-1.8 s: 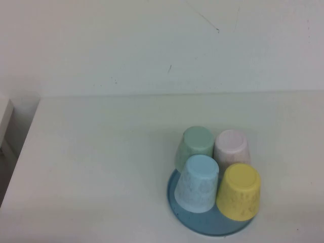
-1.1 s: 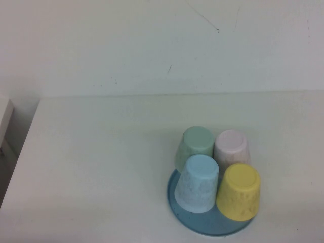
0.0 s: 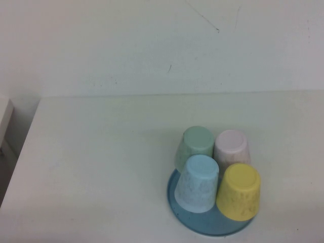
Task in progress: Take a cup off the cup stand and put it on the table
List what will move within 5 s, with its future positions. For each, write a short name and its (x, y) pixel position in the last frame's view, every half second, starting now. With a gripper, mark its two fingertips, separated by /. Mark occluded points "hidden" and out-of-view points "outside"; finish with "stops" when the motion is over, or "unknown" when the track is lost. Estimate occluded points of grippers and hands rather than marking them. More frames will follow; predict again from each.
robot's left gripper: outside outside outside outside outside outside (62, 217)/(62, 217) (63, 213)/(63, 213) stops
robot's right gripper: outside outside outside outside outside outside (317, 180)/(317, 180) (262, 180)/(263, 179) (239, 192)/(247, 162) (236, 192)/(244, 163) (238, 193)/(243, 168)

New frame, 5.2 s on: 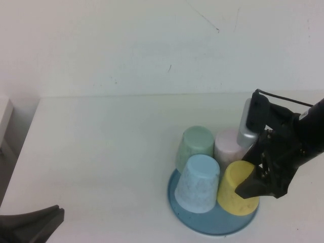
yellow cup: (239, 189) (248, 149) (167, 96) (100, 152) (75, 155) (64, 146) (84, 167) (114, 177) (136, 186) (143, 191) (148, 194)
robot's left gripper: (65, 214)/(65, 214) (80, 196)/(80, 196) (78, 180)/(84, 181) (72, 175)/(79, 172) (67, 165)/(68, 164) (60, 144)/(60, 144) (82, 170)/(83, 170) (124, 187)/(125, 187) (147, 194)/(148, 194) (144, 187)/(155, 195) (144, 152)/(151, 156)
robot's right gripper: (240, 192)/(244, 167) (249, 148)/(254, 123) (187, 86)/(187, 66) (117, 140)/(117, 119) (102, 146)/(102, 125) (113, 119)/(114, 101) (182, 118)/(182, 117) outside outside outside outside

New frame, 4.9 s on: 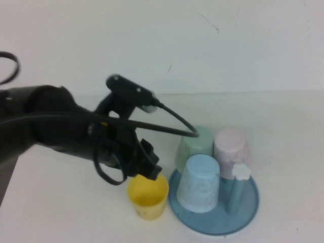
robot's left gripper: (145, 156)/(156, 164) (111, 131)/(112, 131) (77, 180)/(77, 180) (79, 190)/(79, 190) (69, 198)/(69, 198) outside outside outside stops

